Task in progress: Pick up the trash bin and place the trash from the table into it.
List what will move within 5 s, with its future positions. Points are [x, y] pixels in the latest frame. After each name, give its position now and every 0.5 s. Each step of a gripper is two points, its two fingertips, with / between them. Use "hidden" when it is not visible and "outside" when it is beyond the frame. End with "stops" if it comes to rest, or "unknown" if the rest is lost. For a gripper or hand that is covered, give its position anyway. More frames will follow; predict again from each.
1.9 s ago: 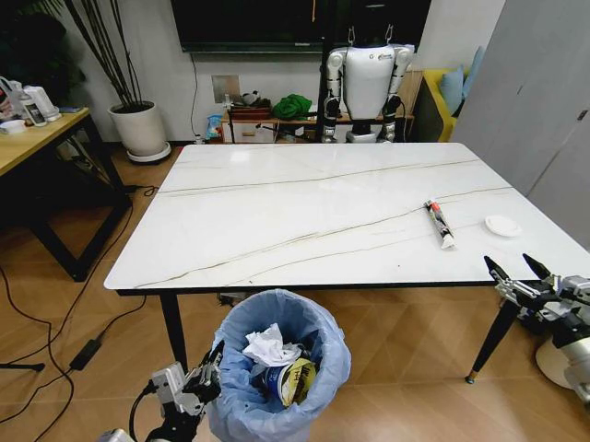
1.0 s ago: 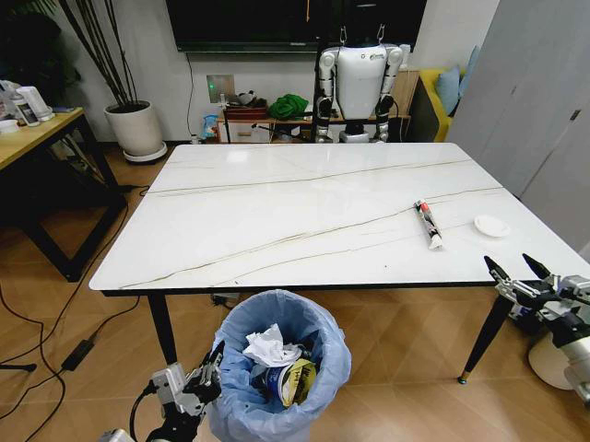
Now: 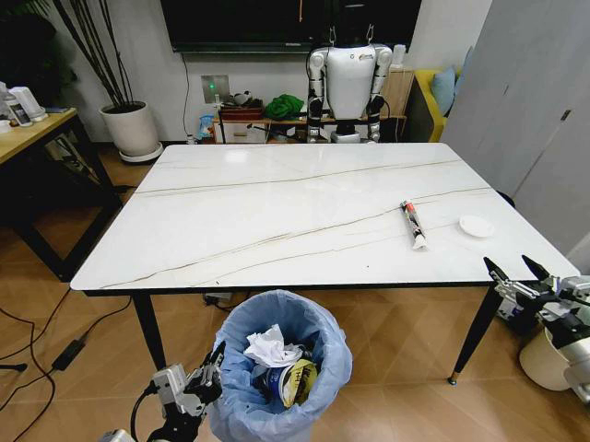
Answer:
white round plastic lid: [477, 226] [463, 227] [452, 227] [441, 227] [430, 227] [420, 226] stops
long silver and red wrapper: [413, 226] [399, 226] [389, 226] [378, 227] [367, 227] [357, 226] stops
robot's right gripper: [520, 256]/[489, 260] [521, 256]/[489, 260] [519, 256]/[488, 260] [516, 258]/[485, 261] [514, 256]/[484, 260] [513, 239]/[481, 246] [455, 212]/[434, 228] [438, 220]/[420, 237] [426, 216]/[409, 233] [419, 221]/[402, 238] [421, 225]/[404, 241]

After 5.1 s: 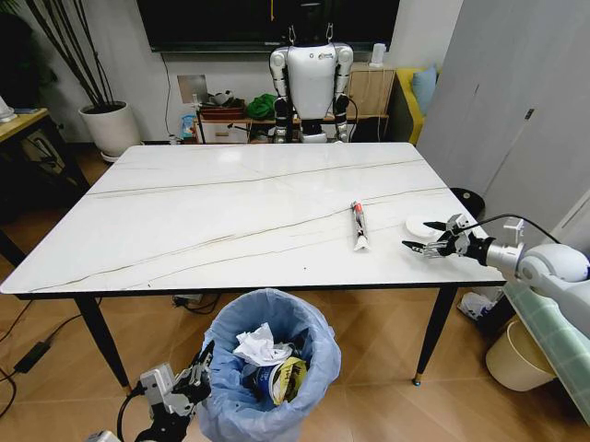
trash bin with blue liner: [268, 367] [268, 366] [268, 365] [267, 365] [267, 365] [267, 365] [271, 364] [273, 364] [278, 365] [284, 367] [288, 368]
white round plastic lid: [423, 226] [424, 226] [424, 226] [425, 226] [426, 229] [428, 231] [404, 212] [357, 250] [323, 287] [308, 299] [294, 315]
robot's left gripper: [210, 346]/[210, 346] [210, 346]/[210, 345] [209, 345]/[210, 345] [209, 344]/[209, 344] [209, 344]/[209, 344] [209, 344]/[209, 344] [214, 342]/[214, 342] [213, 341]/[214, 341] [223, 342]/[223, 342] [232, 344]/[232, 344] [231, 344]/[231, 344]
robot's right gripper: [422, 225]/[405, 242] [425, 230]/[408, 246] [426, 233]/[409, 249] [421, 234]/[410, 244] [417, 239]/[416, 240] [419, 237]/[419, 237] [418, 217]/[418, 217] [349, 263]/[349, 263] [327, 310]/[327, 310] [301, 329]/[301, 330] [296, 327]/[296, 336]

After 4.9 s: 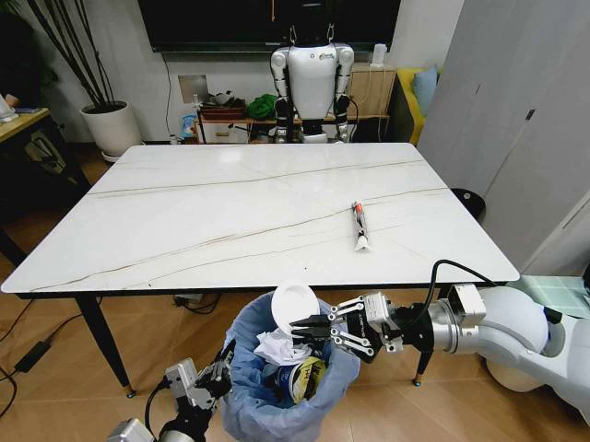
trash bin with blue liner: [289, 368] [285, 367] [282, 365] [278, 365] stops
white round plastic lid: [296, 308] [288, 343] [281, 371] [277, 370] [276, 369] [275, 369] [275, 369] [276, 371] [278, 372] [276, 370] [272, 377]
long silver and red wrapper: [360, 226] [360, 226] [360, 226] [359, 225] [356, 225] [353, 224] [346, 218] [323, 209] [303, 296] [298, 313] [292, 332]
robot's left gripper: [231, 344]/[231, 344] [231, 345]/[231, 345] [223, 345]/[223, 345] [218, 344]/[218, 344] [218, 343]/[218, 343] [217, 343]/[217, 343] [217, 342]/[217, 342] [219, 344]/[219, 344] [220, 345]/[220, 345] [218, 346]/[219, 346] [225, 343]/[225, 343]
robot's right gripper: [297, 329]/[297, 332] [308, 270]/[302, 297] [353, 208]/[329, 223] [365, 217]/[340, 226] [374, 225]/[349, 233] [365, 228]/[351, 233] [358, 232]/[358, 232] [340, 221]/[340, 221] [336, 296]/[336, 296] [334, 310]/[334, 311] [324, 304]/[328, 333]

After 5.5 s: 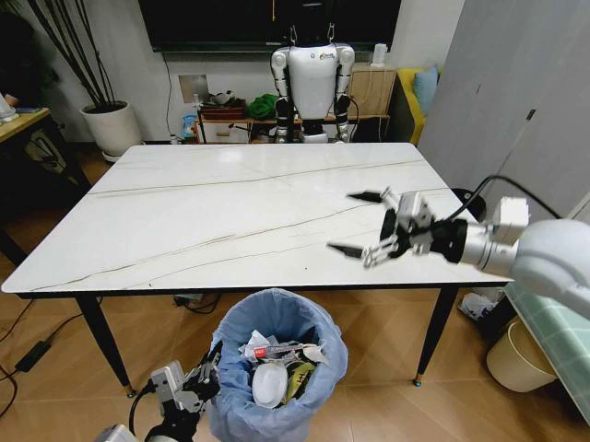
trash bin with blue liner: [277, 366] [254, 365] [237, 365] [231, 366] [221, 365] [211, 365] [209, 362] [220, 364] [231, 369] [233, 377] [230, 381]
white round plastic lid: [269, 384] [247, 383] [231, 382] [225, 384] [213, 382] [202, 379] [201, 376] [214, 378] [226, 385] [229, 395] [226, 400]
long silver and red wrapper: [286, 352] [263, 352] [250, 353] [245, 356] [237, 355] [228, 355] [226, 351] [235, 352] [242, 357] [242, 366] [237, 371]
robot's left gripper: [218, 346]/[219, 345] [200, 339]/[200, 339] [183, 342]/[183, 342] [182, 343]/[183, 343] [176, 345]/[176, 345] [158, 338]/[158, 338] [155, 335]/[156, 335] [166, 338]/[166, 338] [178, 349]/[179, 348] [180, 364]/[180, 364] [178, 369]/[178, 368]
robot's right gripper: [344, 203]/[330, 247] [511, 140]/[477, 152] [582, 222]/[543, 224] [588, 267]/[547, 269] stops

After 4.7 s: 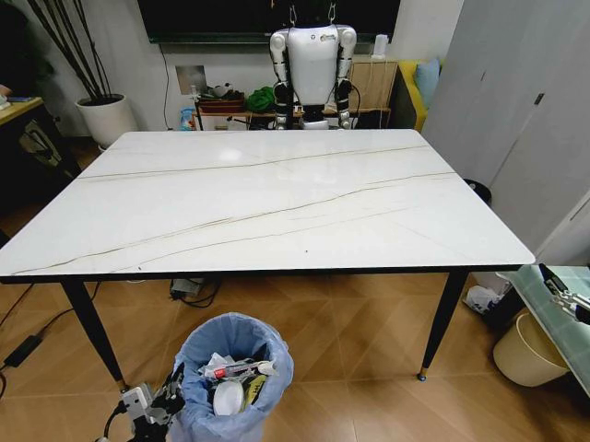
robot's left gripper: [180, 367]/[180, 367] [177, 369]/[177, 369] [178, 368]/[178, 368] [178, 370]/[179, 370] [177, 374]/[177, 374] [176, 373]/[176, 373] [176, 374]/[176, 374] [170, 373]/[170, 373] [170, 371]/[170, 371] stops

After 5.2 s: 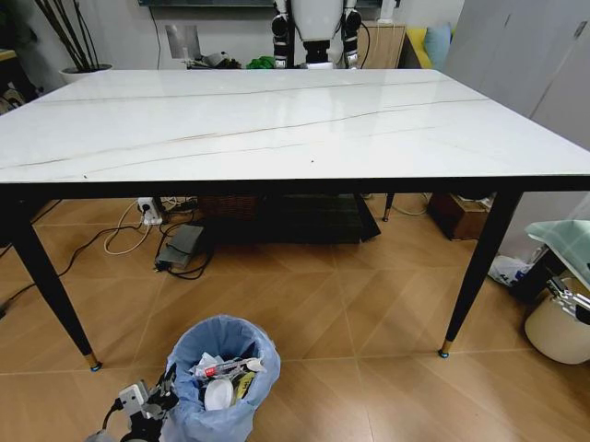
robot's left gripper: [173, 368]/[173, 367] [172, 367]/[172, 367] [174, 365]/[174, 365] [174, 365]/[175, 365] [175, 366]/[175, 366] [171, 367]/[171, 367] [174, 374]/[174, 374] [173, 375]/[173, 374] [167, 374]/[183, 363] [156, 365]/[187, 347] [139, 340]/[176, 325]

